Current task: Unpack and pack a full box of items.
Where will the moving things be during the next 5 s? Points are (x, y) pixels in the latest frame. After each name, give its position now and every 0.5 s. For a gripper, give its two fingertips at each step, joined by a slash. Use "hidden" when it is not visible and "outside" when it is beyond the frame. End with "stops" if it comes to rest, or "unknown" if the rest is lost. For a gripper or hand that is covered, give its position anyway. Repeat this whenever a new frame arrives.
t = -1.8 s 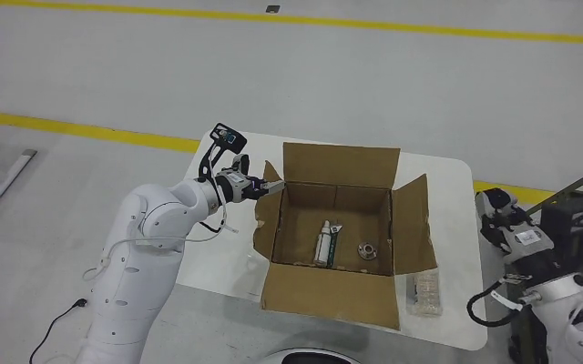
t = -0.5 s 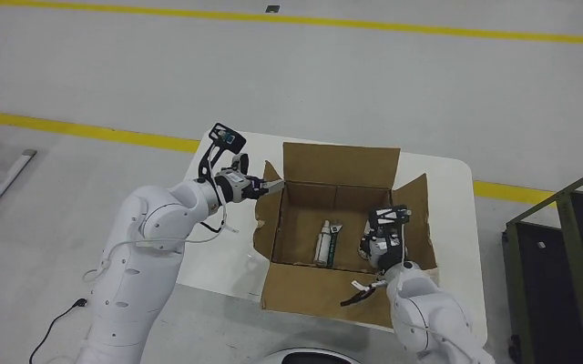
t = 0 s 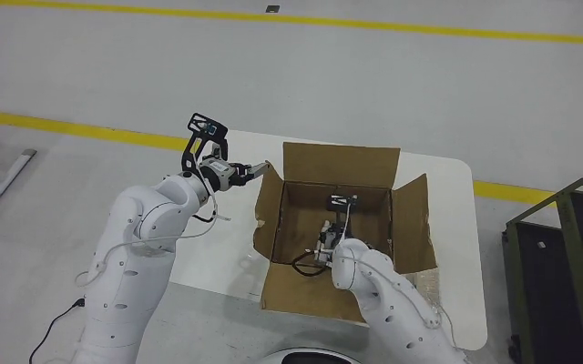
white spray bottle: (322, 244) (322, 244) (322, 244) hidden hidden hidden hidden (322, 221) (356, 197) (416, 177) (475, 157)
robot's right gripper: (329, 230)/(329, 231) (316, 229)/(333, 233) (308, 228)/(343, 236) (298, 235)/(340, 244) (302, 239)/(329, 244) (298, 238)/(331, 246) (307, 240)/(317, 243) (310, 217)/(320, 218) (328, 208)/(340, 208) (336, 190)/(349, 189) (462, 154)/(481, 154)

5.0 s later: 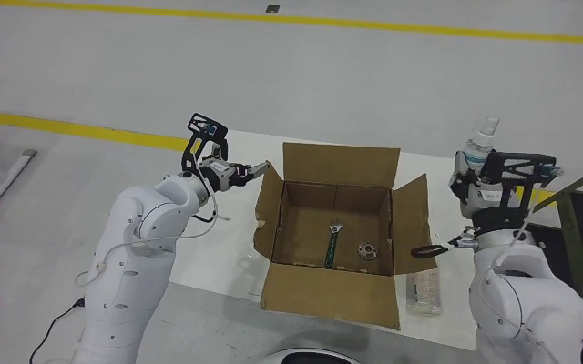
white spray bottle: (475, 157) (473, 209) (470, 261) (467, 302) (462, 302) (456, 301) stops
robot's right gripper: (462, 154)/(481, 154) (535, 249)/(555, 253) (477, 304)/(493, 306) (459, 295)/(473, 295) (454, 300)/(468, 301) (437, 299)/(472, 299) (461, 262)/(507, 265) (495, 181)/(495, 181) (379, 197)/(379, 197) (346, 231)/(347, 231) (346, 231)/(346, 231)

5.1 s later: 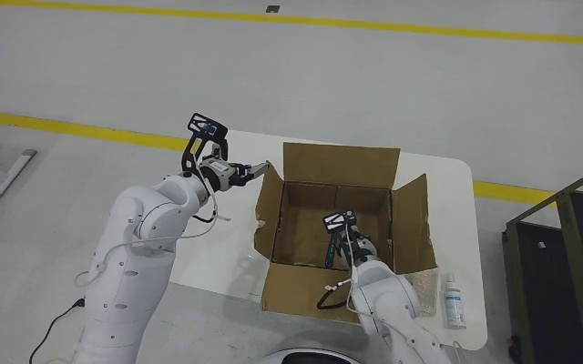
robot's right gripper: (345, 231)/(346, 231) (350, 234)/(350, 234) (351, 242)/(351, 242) (356, 244)/(359, 243) (350, 249)/(373, 239) (345, 254)/(365, 247) (335, 251)/(356, 243) (354, 248)/(375, 240) (356, 251)/(373, 244) (353, 247)/(366, 242) (353, 242)/(354, 242)

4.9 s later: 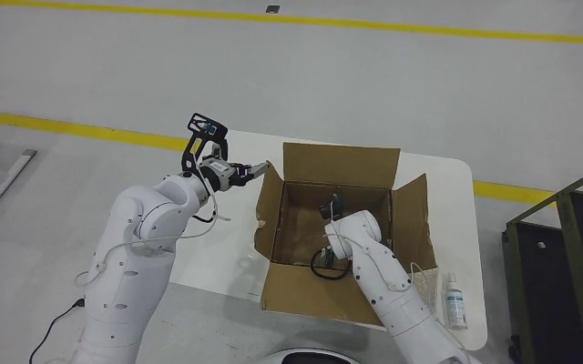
robot's right gripper: (352, 242)/(352, 242) (354, 252)/(373, 244) (348, 251)/(369, 242) (353, 255)/(375, 246) (354, 253)/(366, 248) (342, 247)/(350, 243) (340, 250)/(348, 247) (337, 252)/(354, 246) (341, 249)/(349, 247) (350, 232)/(358, 230) (368, 222)/(376, 220)

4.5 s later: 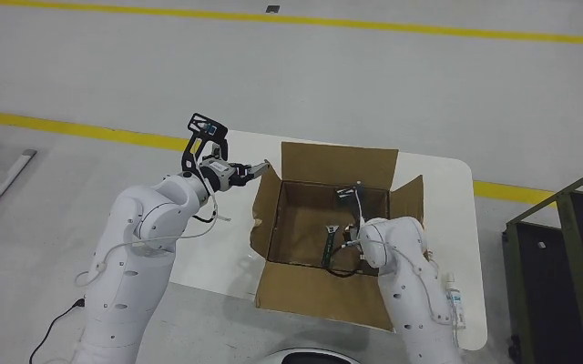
round metal flange: hidden hidden hidden (432, 186) (445, 223) (458, 260) (471, 298) (471, 298) (470, 299) (470, 299) hidden
robot's right gripper: (350, 232)/(358, 230) (368, 222)/(376, 220) (374, 206)/(382, 204) (428, 184)/(439, 183) (486, 220)/(498, 222) (489, 281)/(500, 284) (473, 290)/(483, 292) (468, 294)/(478, 297) (464, 288)/(490, 295) (509, 221)/(510, 221) (412, 195)/(413, 195)

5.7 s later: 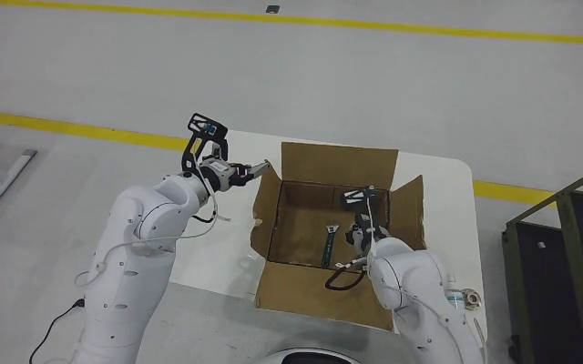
green-handled adjustable wrench: (329, 246) (329, 246) (329, 246) (329, 246) (328, 240) (327, 231) (326, 222) (351, 202) (367, 191) (396, 193) (461, 212)
robot's left gripper: (223, 146)/(270, 168) (193, 133)/(246, 146) stops
robot's right gripper: (354, 224)/(354, 223) (343, 240)/(343, 240) (324, 239)/(335, 238) (322, 244)/(341, 242) (320, 245)/(339, 243) (326, 244)/(331, 244) (323, 227)/(328, 226) (349, 198)/(355, 198) (357, 197)/(363, 196) (388, 164)/(395, 163) (471, 192)/(479, 193)

